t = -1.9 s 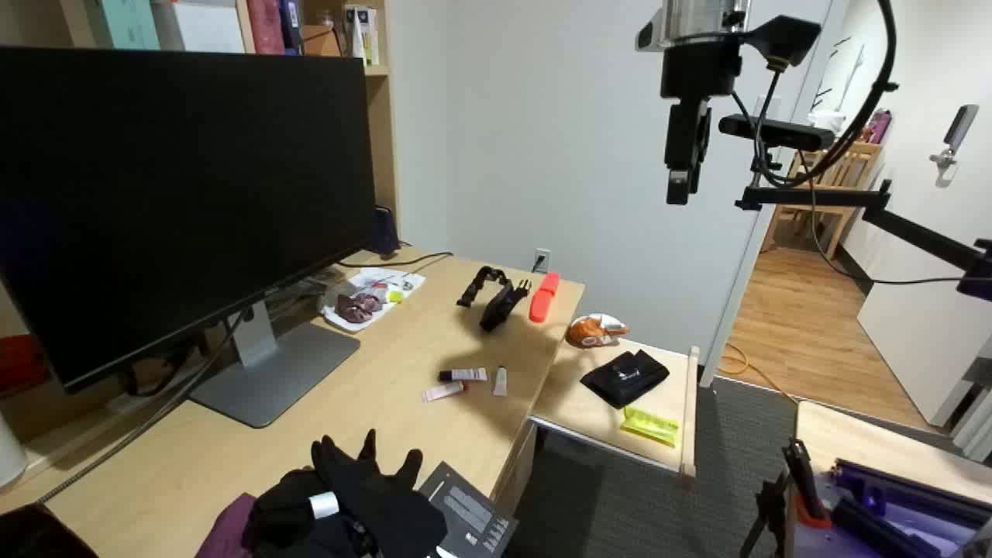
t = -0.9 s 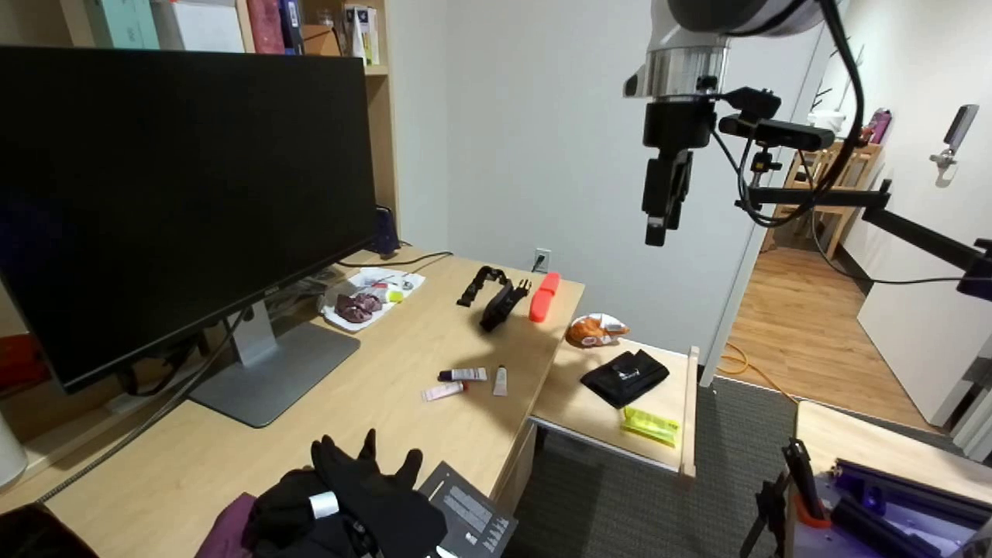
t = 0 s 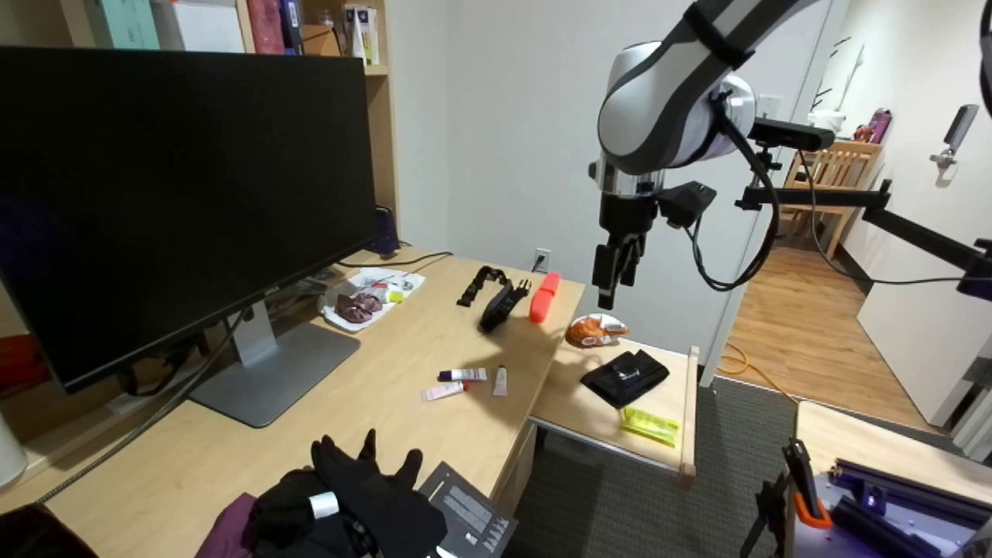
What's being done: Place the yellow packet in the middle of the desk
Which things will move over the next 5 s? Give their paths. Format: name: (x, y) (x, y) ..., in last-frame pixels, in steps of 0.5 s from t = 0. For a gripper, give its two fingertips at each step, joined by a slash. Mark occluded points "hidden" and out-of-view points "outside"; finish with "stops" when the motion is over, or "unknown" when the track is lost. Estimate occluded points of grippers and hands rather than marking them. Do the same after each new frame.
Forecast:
gripper: (627, 285)/(607, 307) (608, 300)/(585, 320) (627, 322)/(607, 344) (649, 350)/(633, 377) (663, 375)/(651, 402) (667, 380)/(658, 407) (642, 369)/(635, 398) (668, 396)/(668, 427) (675, 416)/(678, 448) (671, 416)/(676, 448) (665, 413)/(671, 445)

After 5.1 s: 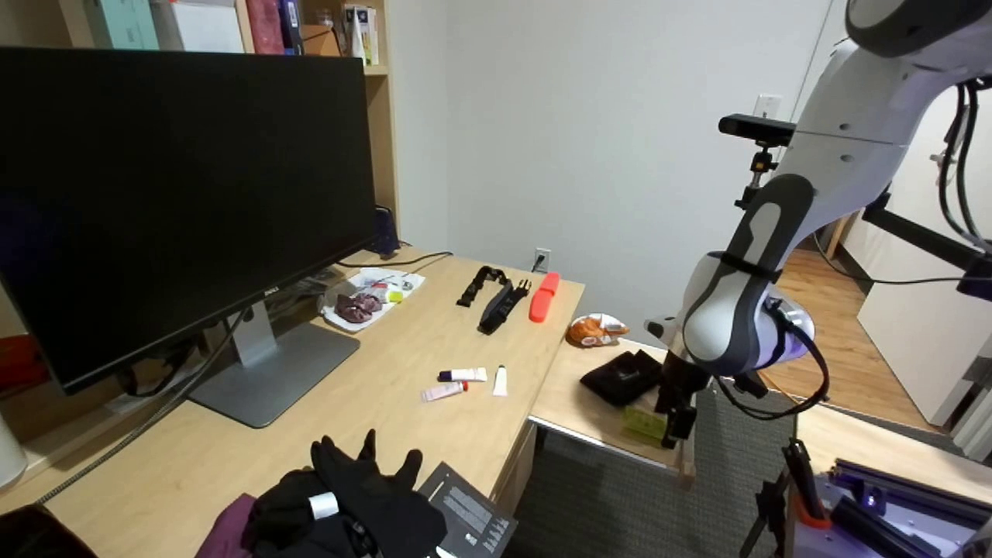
yellow packet: (651, 426) (647, 426) (630, 422) (610, 416) (590, 410) (550, 401) (507, 392) (470, 381) (459, 361) (451, 355) (455, 394)
gripper: (661, 413)/(667, 445) (646, 419)/(651, 438) (634, 424)/(637, 435) (591, 412)/(592, 424) (593, 408)/(594, 420) (516, 398)/(514, 411) (480, 384)/(476, 398) (476, 385)/(471, 399) (448, 350)/(438, 361) (462, 355)/(452, 366) (461, 396)/(452, 408)

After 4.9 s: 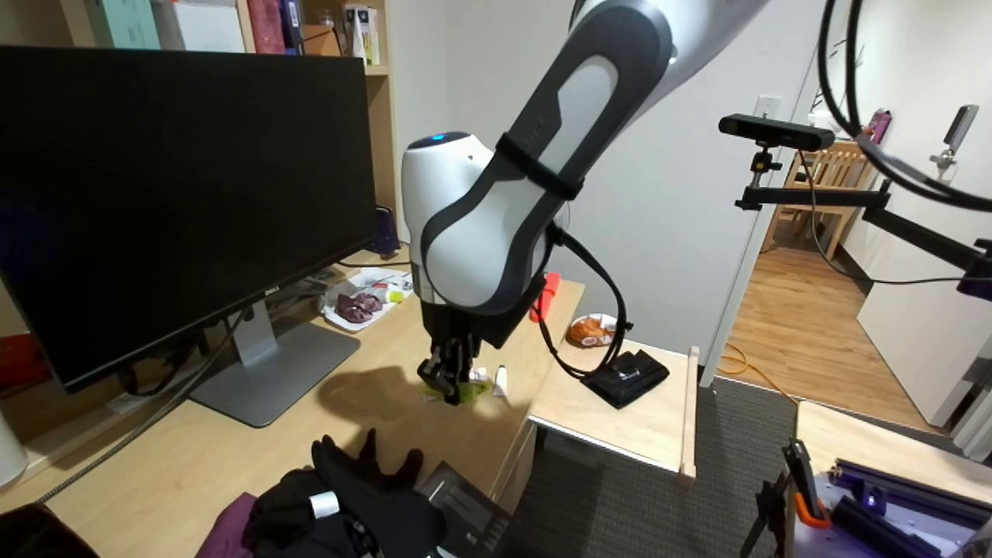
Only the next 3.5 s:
yellow packet: (456, 389) (451, 407) (456, 411) (454, 417) stops
gripper: (463, 387)/(454, 400) (460, 408)/(451, 420) (465, 409)/(457, 422) (462, 413)/(454, 427) (438, 393)/(415, 425) (383, 339)/(338, 371) (378, 280)/(324, 302) unknown

